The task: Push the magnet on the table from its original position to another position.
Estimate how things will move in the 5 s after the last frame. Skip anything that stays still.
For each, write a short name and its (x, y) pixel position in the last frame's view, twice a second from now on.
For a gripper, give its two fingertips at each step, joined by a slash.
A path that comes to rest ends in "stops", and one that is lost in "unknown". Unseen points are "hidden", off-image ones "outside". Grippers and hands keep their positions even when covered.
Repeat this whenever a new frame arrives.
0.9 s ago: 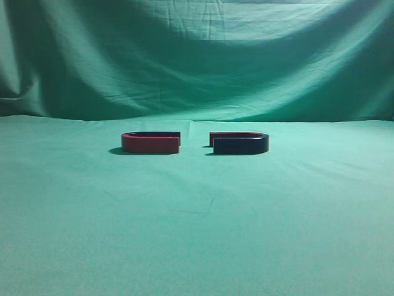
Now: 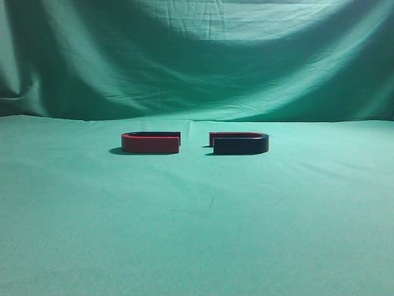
red and dark blue horseshoe magnet: (239, 142) (239, 142) (239, 142) (239, 142) (239, 142) (239, 142) (238, 142) (233, 142) (213, 142) (207, 142) (207, 142)
robot's right gripper: outside outside outside outside outside (304, 79)/(339, 86) (273, 123)/(304, 128) (260, 139)/(290, 143) (229, 135)/(259, 140) (236, 90)/(266, 94) outside

